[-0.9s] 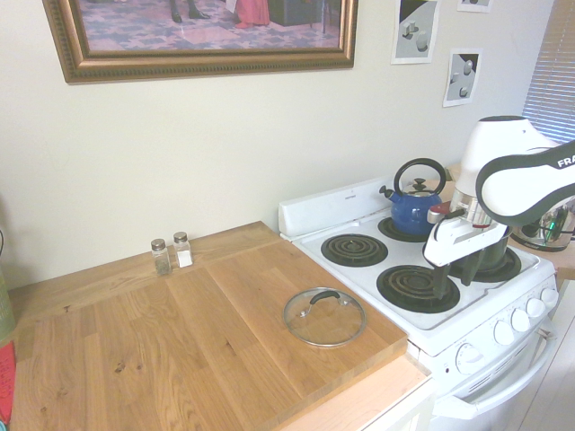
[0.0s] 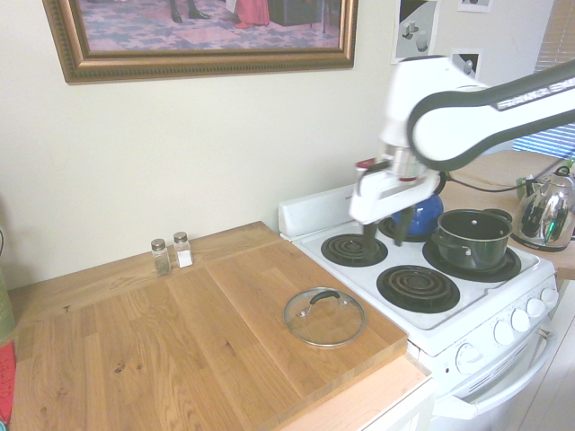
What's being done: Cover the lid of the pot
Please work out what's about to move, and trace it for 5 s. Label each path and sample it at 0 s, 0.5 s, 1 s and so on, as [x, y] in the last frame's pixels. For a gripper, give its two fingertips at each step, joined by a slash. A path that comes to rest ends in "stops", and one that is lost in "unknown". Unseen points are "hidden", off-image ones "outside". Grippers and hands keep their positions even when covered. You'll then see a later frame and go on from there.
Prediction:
glass pot lid with black handle: [324, 316] [325, 317] [325, 319] [325, 319] [325, 319] [325, 319] [325, 319] [327, 317] [344, 274] [389, 220] [428, 203]
robot gripper: [369, 260]/[398, 245] [348, 282]/[363, 265] [327, 304]/[327, 286] [333, 316]/[332, 293] [337, 326]/[336, 299] [328, 319]/[329, 295] [325, 313]/[327, 296] [328, 309]/[329, 300] [345, 265]/[347, 259] [391, 211]/[396, 208] [428, 193]/[435, 191]

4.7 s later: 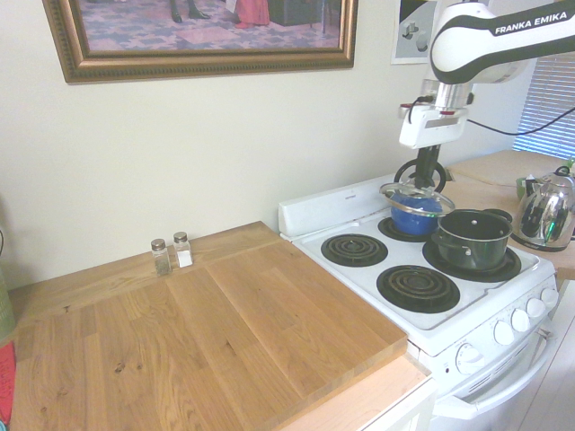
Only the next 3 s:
glass pot lid with black handle: [417, 198] [437, 207] [457, 215] [472, 222] stops
robot gripper: [419, 189]/[425, 187] [437, 197]/[444, 196] [455, 205]/[463, 204] [469, 212]/[478, 211] [473, 214]/[482, 212] stops

